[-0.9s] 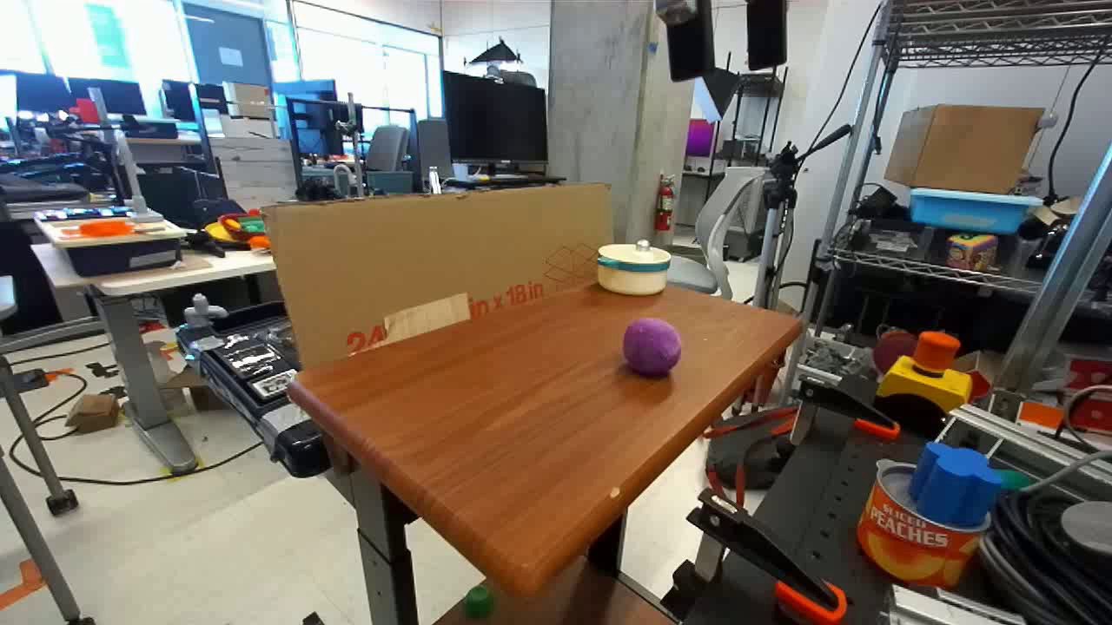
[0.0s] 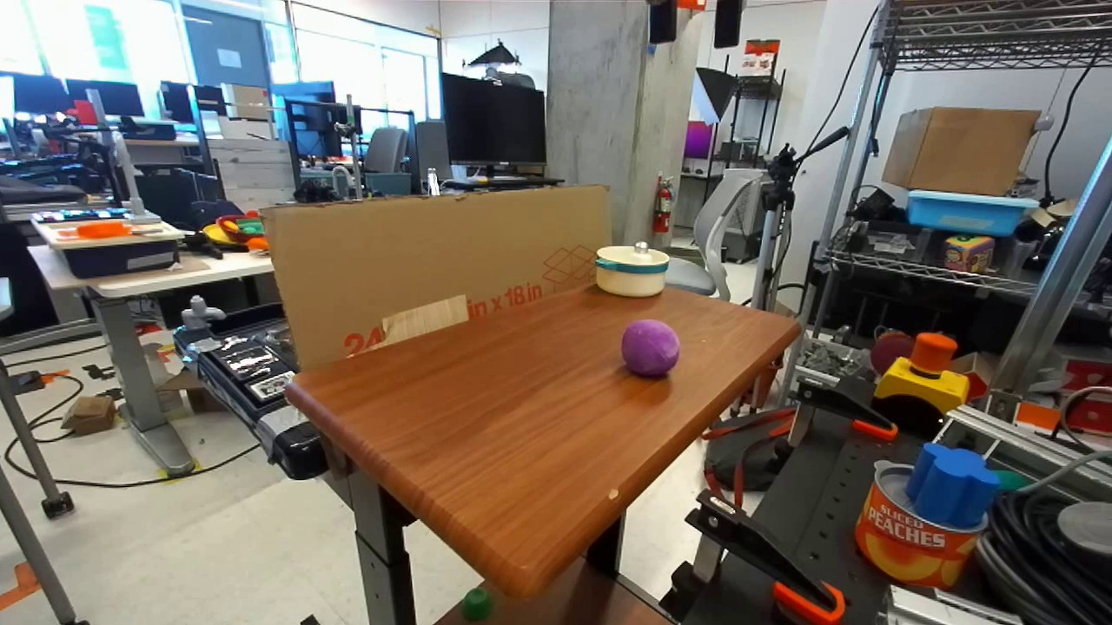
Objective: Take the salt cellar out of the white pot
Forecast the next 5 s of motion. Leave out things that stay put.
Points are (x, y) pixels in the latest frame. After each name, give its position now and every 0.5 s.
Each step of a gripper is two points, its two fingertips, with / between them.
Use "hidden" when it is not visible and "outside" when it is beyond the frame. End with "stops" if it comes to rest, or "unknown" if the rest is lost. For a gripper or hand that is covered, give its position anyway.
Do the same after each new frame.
white salt shaker: (641, 264) (641, 264) (641, 264) (641, 264) (641, 264) (641, 264) (627, 264) (616, 236) (605, 156) (614, 230) (612, 284)
gripper: (727, 44)/(669, 41) (724, 111)/(674, 111) (717, 159)/(668, 159) (696, 197)/(647, 193) (676, 216)/(629, 213) (662, 240)/(618, 238) (636, 252)/(611, 251) (624, 218)/(609, 216) (616, 142)/(599, 138) (625, 216)/(607, 215) (616, 268)/(599, 269)

